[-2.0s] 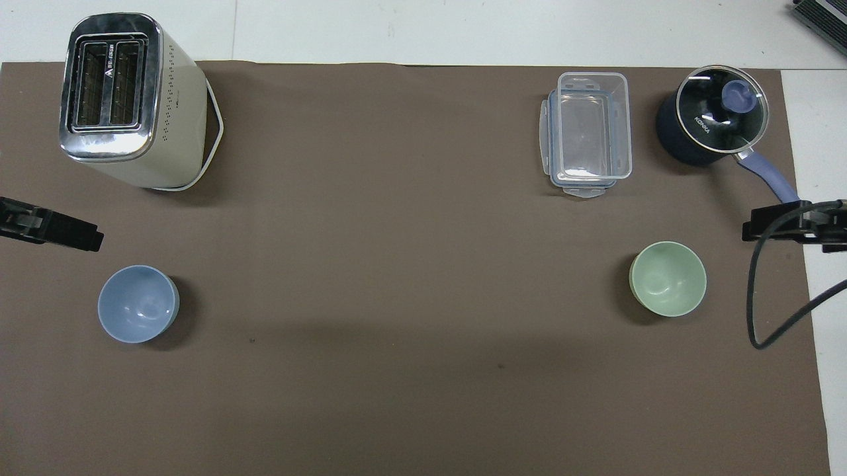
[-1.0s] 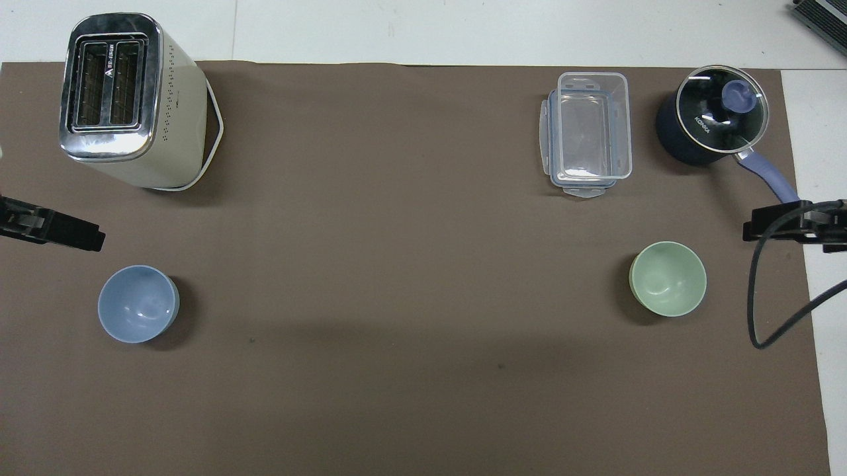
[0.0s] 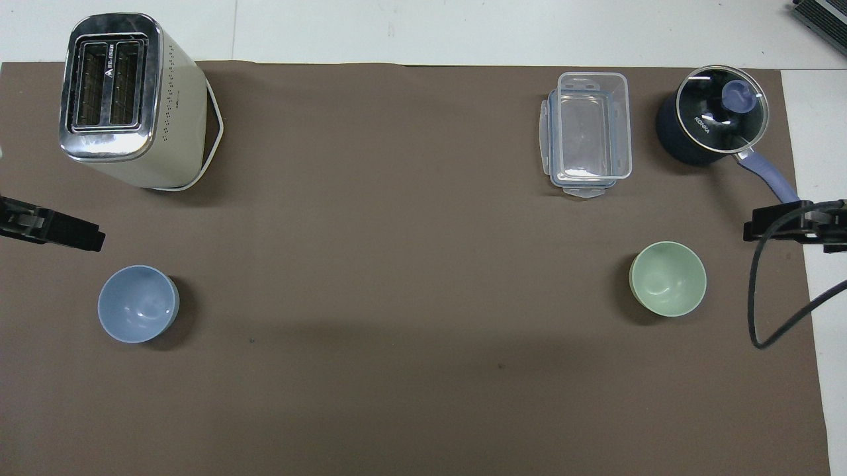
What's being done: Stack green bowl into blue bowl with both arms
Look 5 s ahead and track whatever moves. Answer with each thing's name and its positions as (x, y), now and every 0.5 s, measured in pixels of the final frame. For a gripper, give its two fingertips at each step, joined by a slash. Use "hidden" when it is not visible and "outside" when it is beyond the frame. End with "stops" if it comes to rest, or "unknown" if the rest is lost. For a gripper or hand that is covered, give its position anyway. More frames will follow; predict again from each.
blue bowl: (138, 304) (138, 304) (138, 304) (138, 304) (138, 304) (138, 304) (138, 304) (138, 303) (143, 295) (146, 292) (196, 291)
robot's left gripper: (98, 242)/(25, 227) (98, 242)/(25, 227) (98, 242)/(25, 227) (96, 244)/(24, 230) (82, 252)/(17, 240) (91, 266)/(36, 255) (107, 282)/(61, 273) (126, 289)/(94, 285) (115, 290)/(113, 290) (113, 285)/(112, 285) (161, 284)/(160, 284)

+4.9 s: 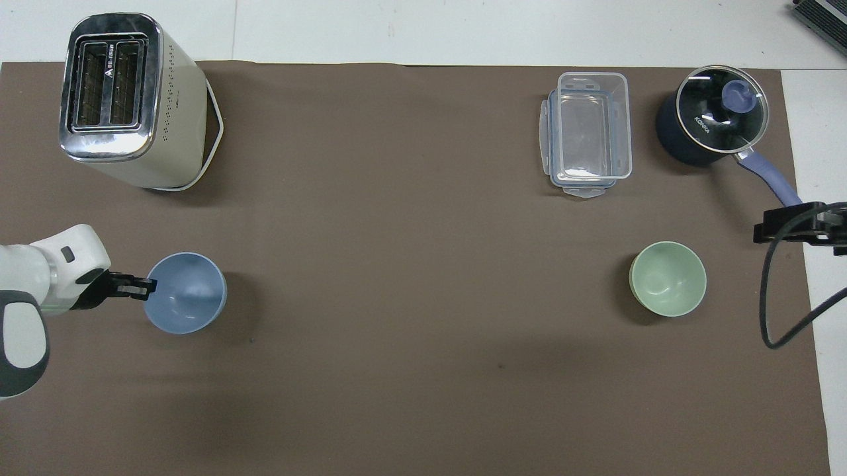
blue bowl: (185, 292) (286, 284) (368, 303) (401, 315) stops
robot's left gripper: (153, 284)/(151, 284) (247, 279)/(246, 279) (347, 303)/(345, 303) (370, 314)/(368, 314) (381, 307)/(358, 309) (348, 285)/(296, 286) (226, 258)/(164, 248) (128, 228)/(55, 214) (101, 211)/(26, 198) (101, 220)/(25, 206) (100, 227)/(24, 213)
robot's right gripper: (838, 245)/(761, 233) (839, 245)/(762, 233) (839, 245)/(762, 233) (845, 245)/(768, 234) (845, 245)/(768, 234) (843, 245)/(767, 235) (784, 223)/(722, 221) (744, 239)/(694, 242) (720, 261)/(674, 264) (715, 263)/(677, 266) (701, 265)/(683, 266)

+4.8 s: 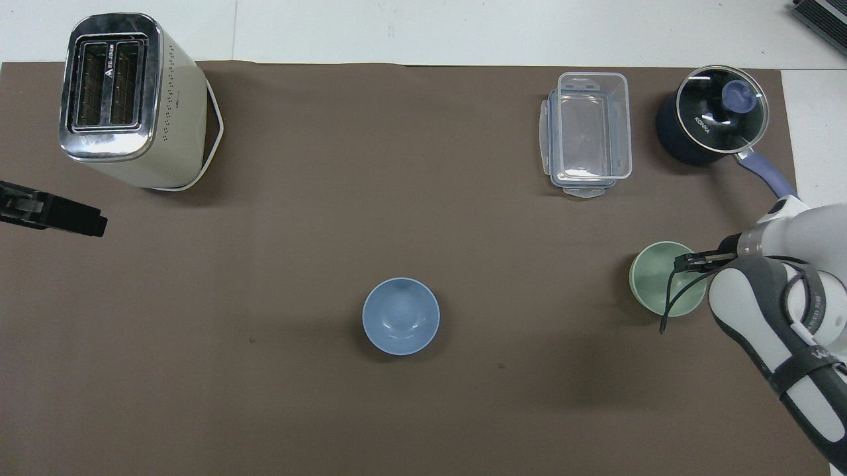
green bowl: (667, 279) (658, 265) (647, 239) (586, 230) (477, 253) (412, 282) (396, 298) (396, 308) (398, 311) stops
robot's right gripper: (706, 264)/(679, 266) (694, 262)/(692, 262) (699, 231)/(697, 232) (632, 218)/(629, 218) (512, 256)/(510, 256) (444, 291)/(441, 291) (440, 301)/(438, 301) (440, 307)/(437, 307) (439, 312)/(437, 312) stops

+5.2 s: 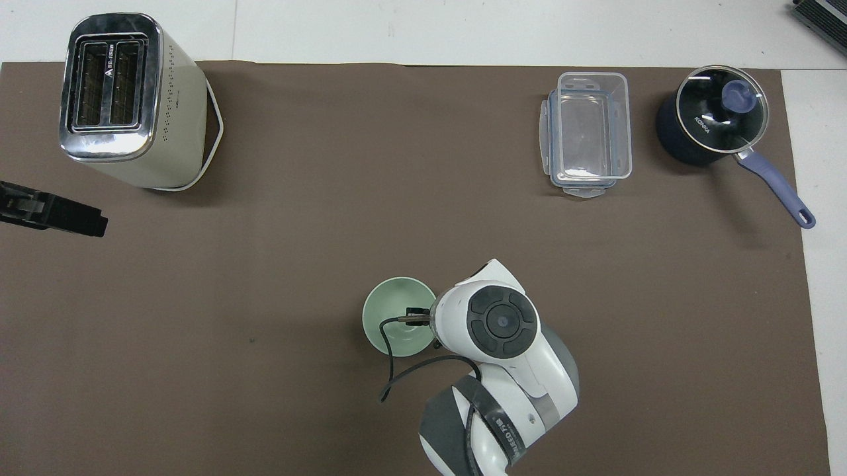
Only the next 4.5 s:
robot's right gripper: (445, 317)/(435, 317) (476, 285)/(429, 281) (566, 232)/(508, 221) (668, 232)/(598, 213) (770, 234)/(693, 206) outside/(805, 228) outside/(787, 237) outside/(780, 247) outside/(769, 265) outside/(774, 257)

